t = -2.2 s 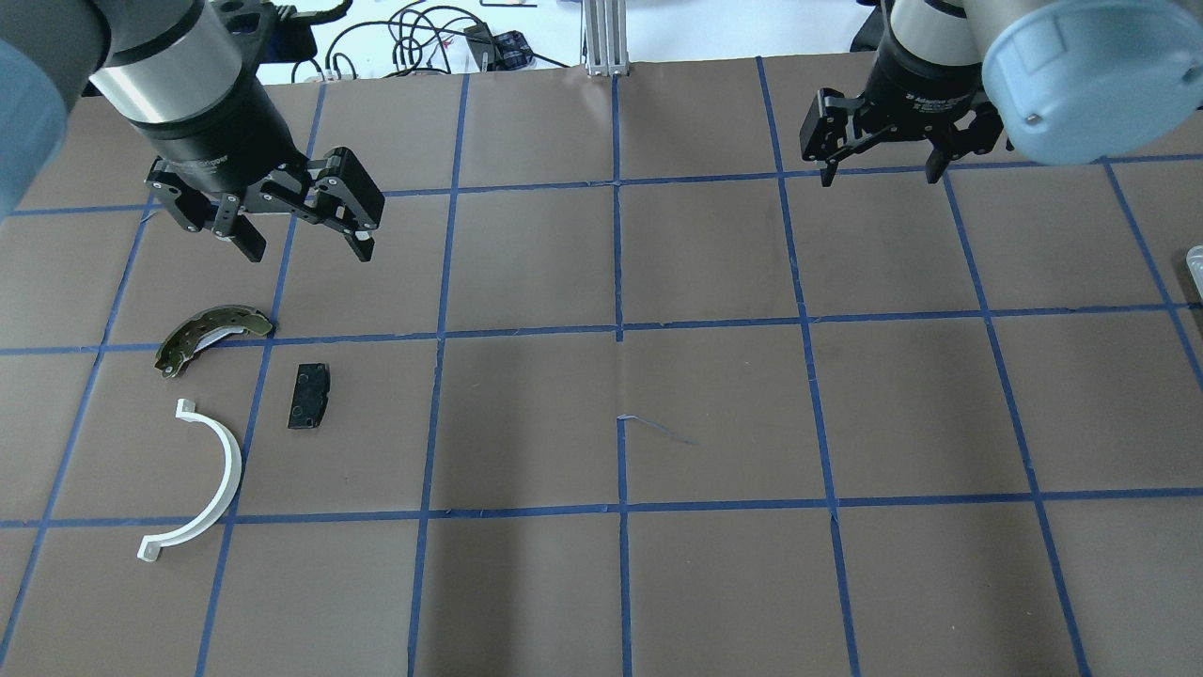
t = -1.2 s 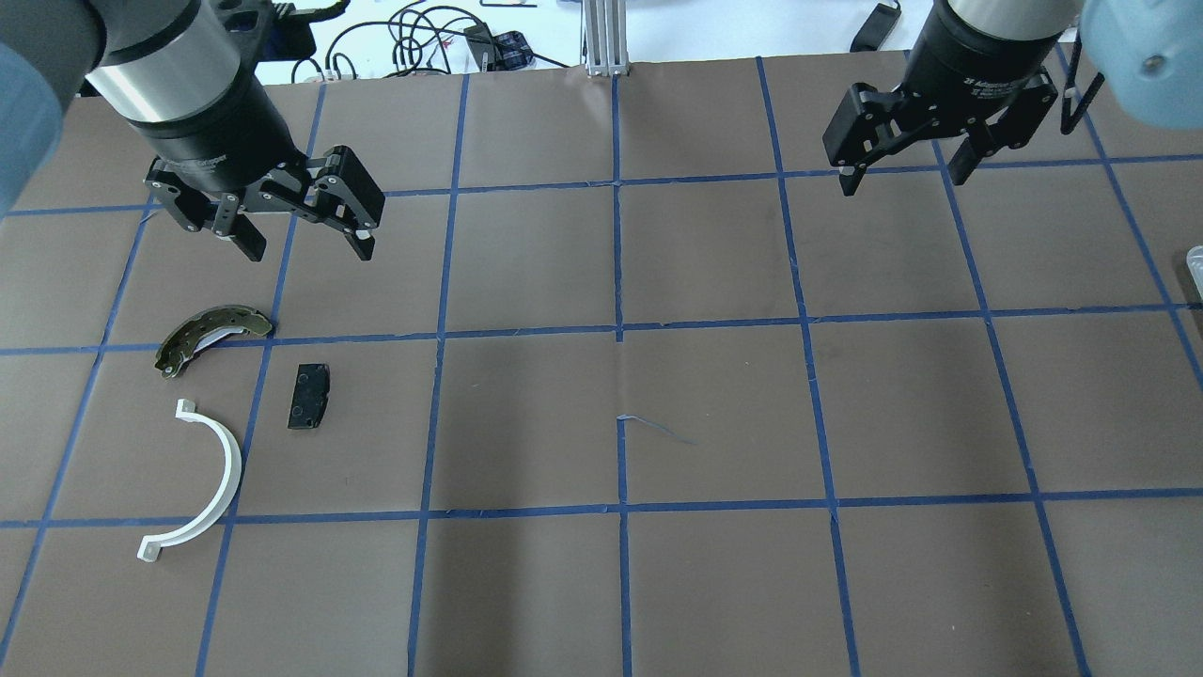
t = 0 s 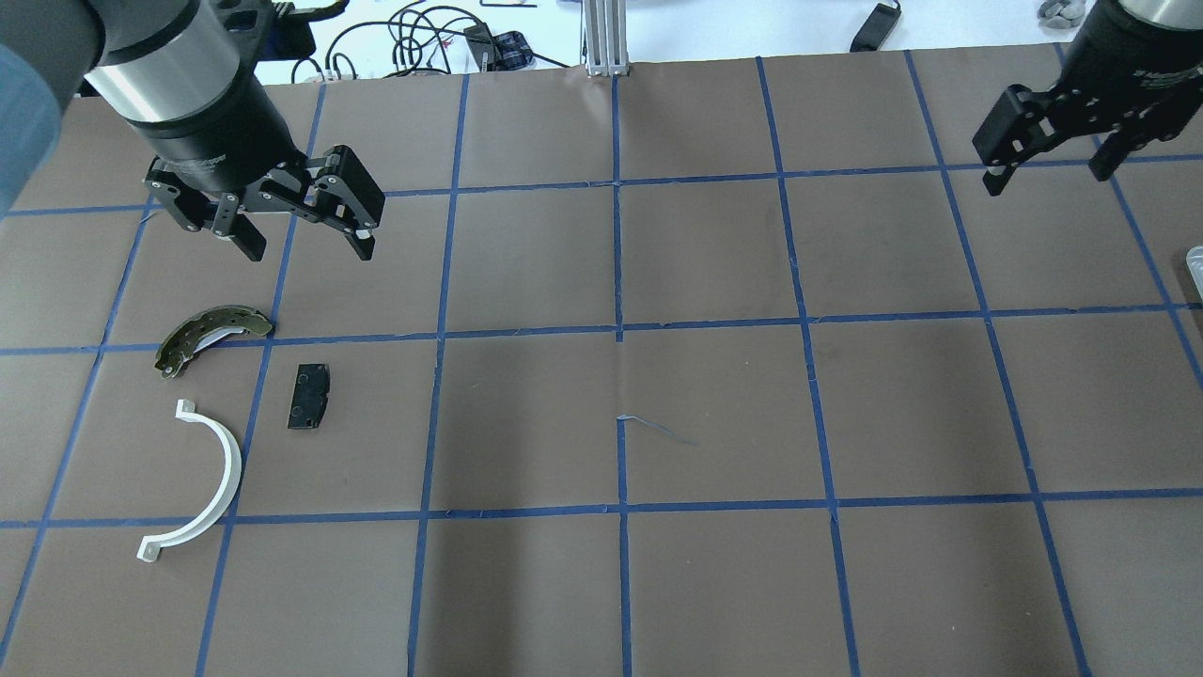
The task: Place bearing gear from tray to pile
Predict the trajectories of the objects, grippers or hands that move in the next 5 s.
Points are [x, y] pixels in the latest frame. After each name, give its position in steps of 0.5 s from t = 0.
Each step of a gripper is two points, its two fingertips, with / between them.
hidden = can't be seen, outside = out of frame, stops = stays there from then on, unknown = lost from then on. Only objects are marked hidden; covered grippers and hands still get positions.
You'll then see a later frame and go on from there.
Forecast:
small black bearing gear: hidden hidden hidden hidden hidden hidden hidden hidden hidden [1101, 248] [963, 240]
robot's right gripper: [991, 188]/[1091, 175] [1159, 233]/outside outside outside outside outside outside outside outside [1146, 263]/[1165, 260] [958, 239]/[978, 238]

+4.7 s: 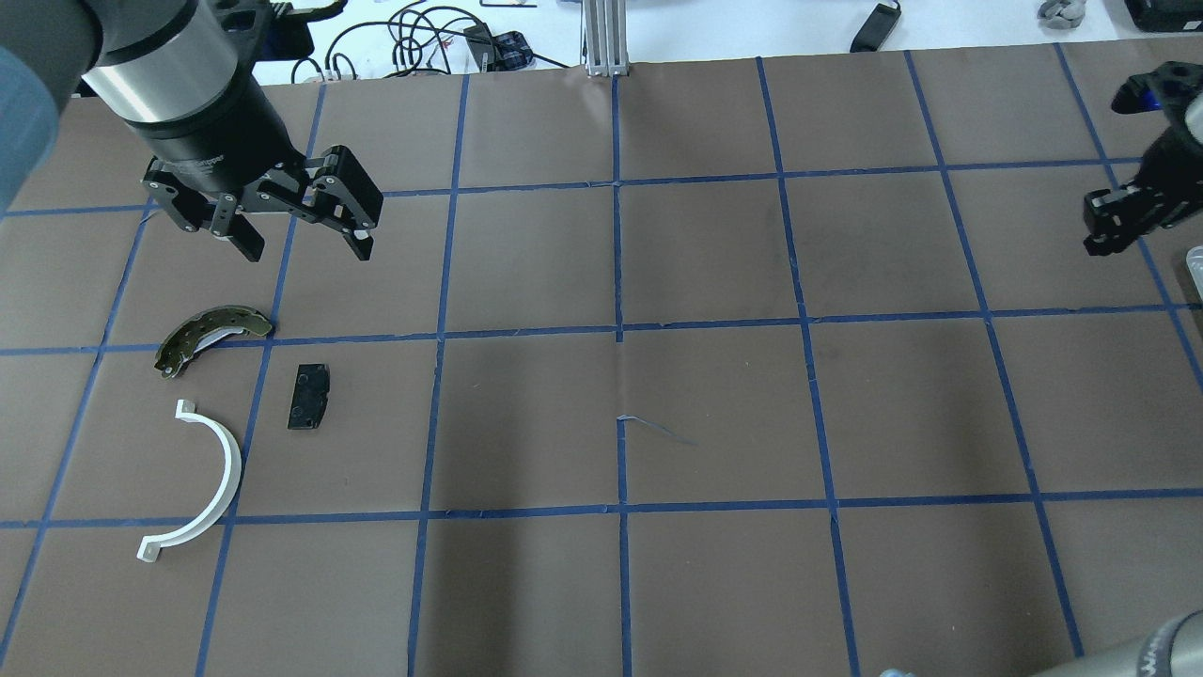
small black bearing gear: [1101, 248] [907, 246] [740, 289] [670, 325] [610, 358] [605, 369] stops
robot's left gripper: [269, 254]/[369, 254] [269, 254]/[369, 254] [269, 254]/[368, 254] [269, 254]/[368, 254] [269, 254]/[369, 254] [290, 243]/[383, 240] [377, 263]/[454, 256] [488, 300]/[558, 300] [545, 334]/[611, 337] [572, 356]/[636, 357] [576, 365]/[634, 367]
robot's right gripper: [1094, 250]/[1114, 247] [894, 242]/[915, 242] [724, 291]/[744, 292] [636, 333]/[655, 335] [605, 358]/[623, 360] [595, 341]/[648, 346] [710, 283]/[781, 272] [949, 253]/[1023, 239] [1114, 278]/[1190, 270] [1189, 304]/outside outside

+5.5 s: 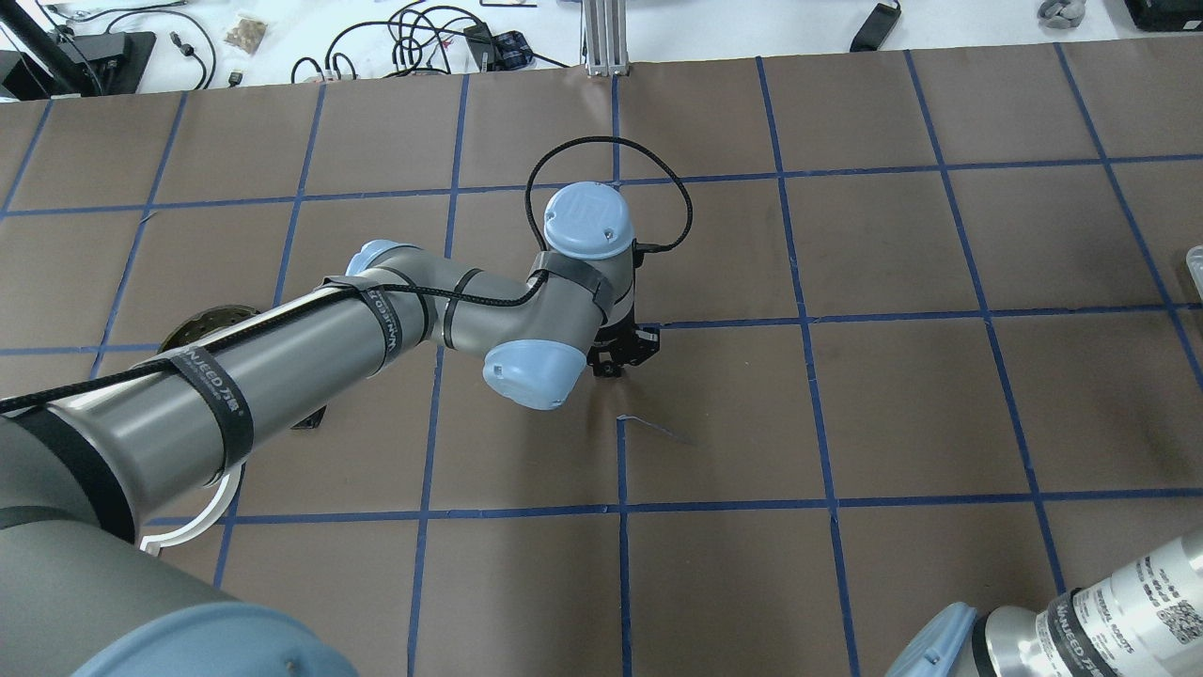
small black bearing gear: [605, 369] [561, 334] [438, 321] [304, 342] [290, 357] [277, 371] [267, 382] stops
small black bearing gear: hidden hidden hidden hidden hidden hidden [1127, 239] [948, 249] [769, 259] [673, 301] [599, 352]
robot's left gripper: [596, 367]/[614, 367] [563, 336]/[579, 337] [434, 317]/[451, 320] [300, 337]/[316, 342] [247, 369]/[263, 372] [248, 368]/[273, 372] [232, 346]/[294, 356] [291, 308]/[354, 317] [316, 276]/[382, 281] [282, 254]/[358, 258] [248, 256]/[337, 260]
robot's right gripper: outside outside outside outside outside outside [1142, 224]/[1159, 221] [967, 210]/[986, 209] [761, 253]/[780, 255] [598, 321]/[615, 326] [568, 361]/[585, 365]

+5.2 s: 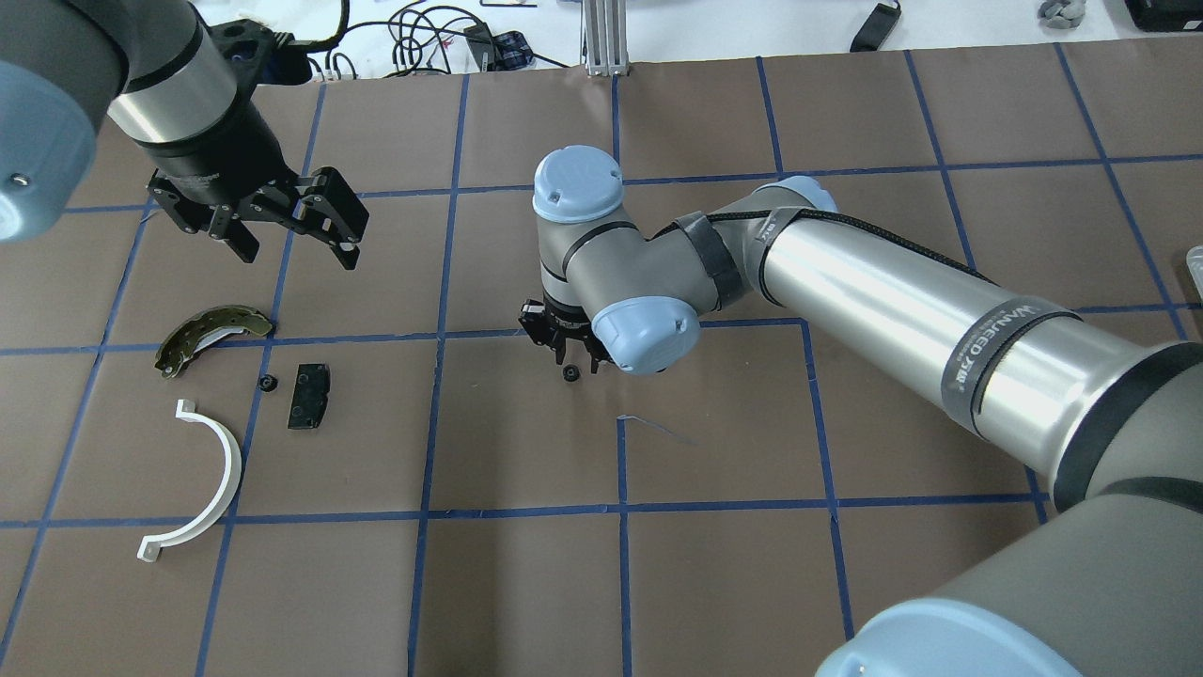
small black bearing gear: [570, 372] [570, 372] [570, 372] [570, 372] [570, 372] [570, 372] [570, 372] [570, 372] [489, 358] [399, 341] [313, 335]
robot's left gripper: [260, 257]/[352, 263] [272, 266]/[366, 276] [300, 276]/[391, 279] [415, 301]/[497, 306] [494, 321]/[566, 324] [530, 354]/[596, 357] [541, 366]/[598, 369] [562, 368]/[578, 369] [520, 331]/[537, 333] [402, 307]/[419, 309] [308, 329]/[324, 332]
robot's right gripper: [569, 359]/[592, 365] [649, 279]/[719, 285] [807, 211]/[896, 214] [830, 227]/[944, 227] [801, 219]/[909, 213] [784, 199]/[884, 193] stops

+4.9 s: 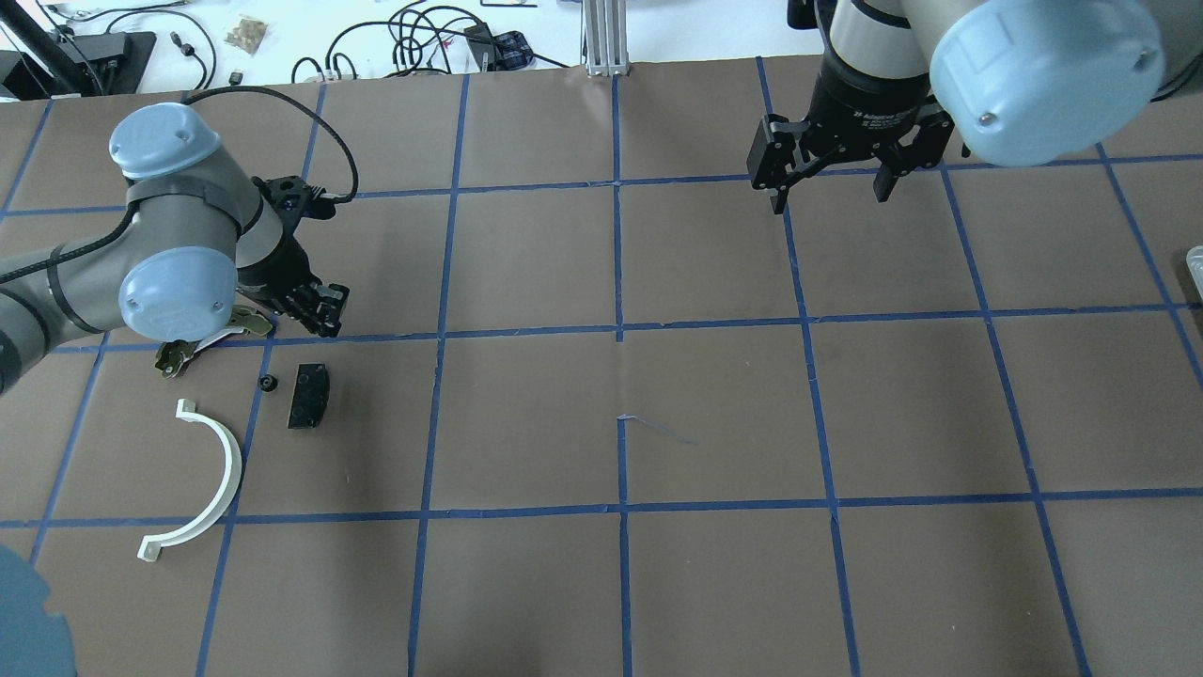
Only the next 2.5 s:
small black bearing gear: [321, 327] [272, 376] [251, 406] [261, 410] stops
robot's left gripper: [319, 324]/[335, 327] [268, 382]/[283, 384] [246, 403]/[262, 405] [246, 400]/[278, 404] [208, 346]/[274, 355] [240, 254]/[324, 258]

